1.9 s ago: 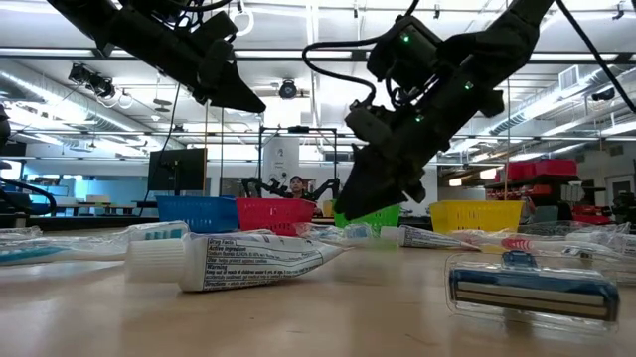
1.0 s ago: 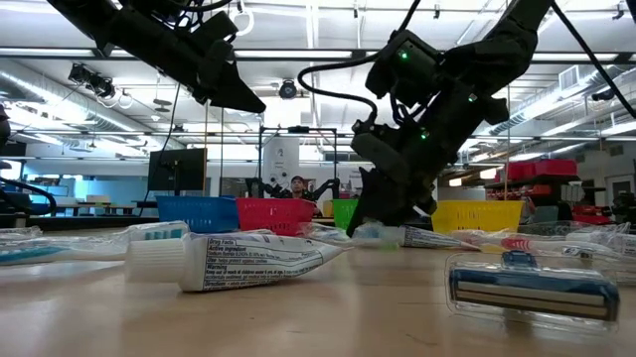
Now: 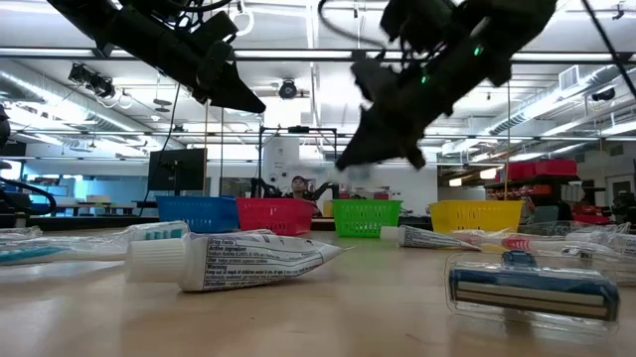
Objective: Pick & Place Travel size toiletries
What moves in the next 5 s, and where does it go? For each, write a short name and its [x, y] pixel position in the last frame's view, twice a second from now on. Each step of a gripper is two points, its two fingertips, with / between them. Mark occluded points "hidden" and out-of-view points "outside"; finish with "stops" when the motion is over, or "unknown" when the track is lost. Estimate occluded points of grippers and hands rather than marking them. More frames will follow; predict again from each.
wrapped blue-green toothbrush: [346, 176] [384, 181] [422, 187] [452, 193] [453, 199] [454, 205] stops
robot's left gripper: [262, 111]/[264, 110] [263, 111]/[265, 109] [262, 111]/[265, 110] [263, 111]/[265, 109] [263, 111]/[265, 109] [263, 111]/[265, 109] [266, 108]/[268, 104] [269, 92]/[269, 84] outside outside [300, 180]/[318, 163]
robot's right gripper: [340, 167]/[340, 167] [433, 140]/[433, 140] [475, 182]/[475, 182] [467, 199]/[467, 199] [467, 209]/[469, 208] [449, 187]/[456, 185] [389, 138]/[394, 141] [384, 135]/[387, 139] [382, 132]/[385, 136] [365, 95]/[367, 98] [372, 115]/[375, 119]

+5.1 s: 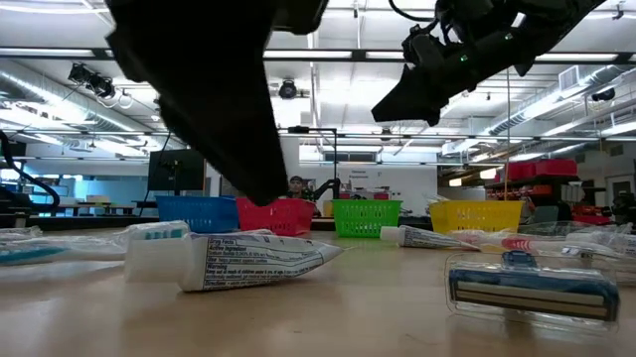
white Crest toothpaste tube: [235, 262] [218, 250] [217, 249] [220, 234] [233, 147] [226, 128] [227, 152] hidden hidden hidden hidden
robot's left gripper: [269, 208]/[282, 201] [220, 263]/[225, 272] [220, 264]/[222, 272] [224, 259]/[225, 262] [232, 147]/[234, 149] [225, 128]/[229, 130] [221, 149]/[225, 152] [206, 195]/[210, 197] [195, 212]/[198, 216] [201, 207]/[204, 214] [221, 142]/[225, 144]
robot's right gripper: [373, 114]/[375, 119] [370, 104]/[371, 110] [369, 102]/[370, 107] [369, 102]/[370, 107] [368, 101]/[370, 107] [368, 100]/[370, 106] [369, 101]/[370, 108] [371, 98]/[372, 105] [366, 88]/[367, 96] [373, 112]/[376, 117] [375, 109]/[376, 116]

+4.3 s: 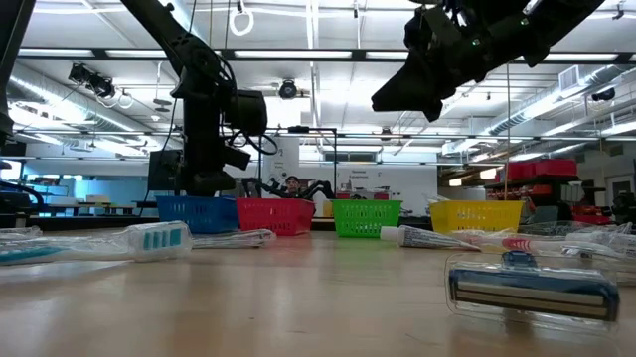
blue disposable razor: [531, 289] [531, 289] [531, 289] [531, 289] [532, 289] [528, 287] [466, 266] [344, 183] [293, 105] [281, 130] [283, 172]
robot's left gripper: [198, 211]/[202, 217] [213, 171]/[217, 176] [232, 118]/[236, 116] [250, 127]/[254, 125] [260, 127]/[266, 123] [264, 122]/[270, 116] [261, 116]/[268, 108] [226, 80]/[232, 74] [218, 82]/[224, 78] stops
robot's right gripper: [373, 103]/[374, 110] [376, 114]/[378, 119] [372, 128]/[371, 134] [426, 122]/[396, 138] [506, 218]/[445, 230] [578, 256]/[495, 260] [505, 269]/[481, 268] [337, 181]/[333, 181] [302, 99]/[304, 101] [282, 130]/[285, 132] [280, 171]/[284, 172]

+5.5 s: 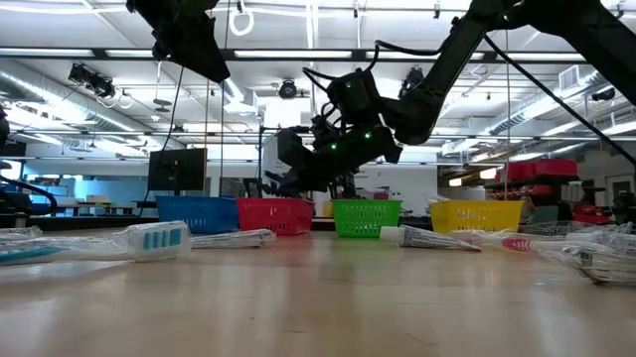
clear packet of cotton swabs: [232, 239] [232, 239] [232, 239] [232, 239] [232, 239] [232, 239] [231, 239] [231, 237] [233, 233] [325, 159] [366, 193]
robot's left gripper: [221, 81]/[228, 77] [221, 81]/[228, 77] [221, 81]/[228, 77] [220, 91]/[226, 87] [218, 127]/[223, 122] [228, 128]/[231, 120] stops
robot's right gripper: [281, 184]/[284, 185] [281, 196]/[285, 197] [277, 188]/[285, 191] [275, 151]/[280, 155] [274, 165]/[276, 172] [249, 135]/[249, 144] [242, 214]/[242, 216] [248, 248]/[248, 247] [255, 229]/[255, 230] [336, 157]/[339, 158] [375, 189]/[378, 188]

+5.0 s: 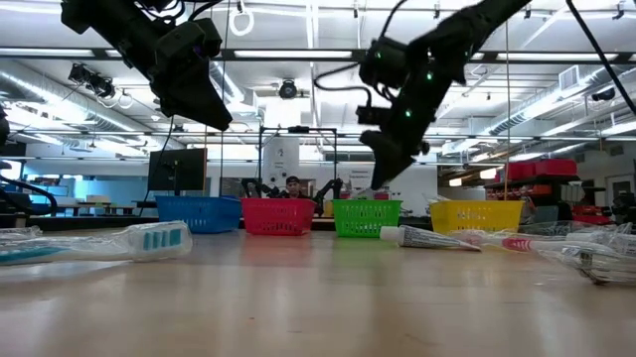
wrapped red and white toothbrush: [524, 242] [524, 242] [524, 242] [524, 242] [524, 242] [524, 242] [524, 242] [525, 242] [520, 232] [453, 147] [465, 183]
robot's left gripper: [227, 129]/[230, 122] [227, 129]/[230, 122] [227, 129]/[230, 122] [227, 128]/[231, 121] [228, 125]/[232, 117] [227, 123]/[231, 114] [228, 123]/[232, 115] stops
robot's right gripper: [375, 189]/[378, 188] [367, 196]/[370, 195] [362, 194]/[368, 193] [332, 148]/[338, 150] [343, 149]/[345, 153] [398, 180]/[404, 186] [481, 210]/[491, 213] [493, 250]/[502, 251] [499, 245]/[501, 245] [434, 140]/[436, 140] [453, 176]/[456, 176]

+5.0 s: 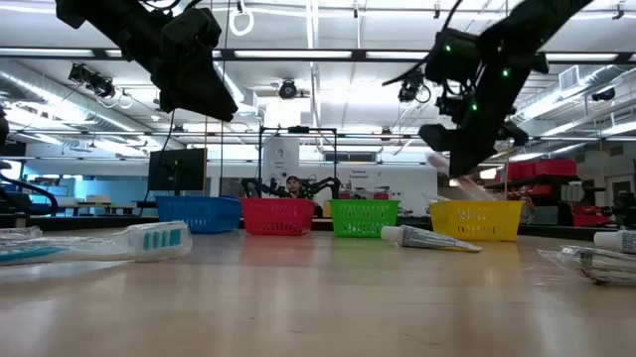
wrapped red and white toothbrush: [465, 183] [463, 197] [457, 207] stops
robot's right gripper: [453, 176]/[456, 176] [452, 194]/[457, 194] [446, 186]/[454, 187] [452, 166]/[459, 169] [575, 196]/[582, 199] [434, 139]/[434, 148] [426, 208]/[424, 214] [401, 207]/[402, 210] [400, 205]/[401, 210] [412, 227]/[414, 232] [408, 243]/[411, 244]

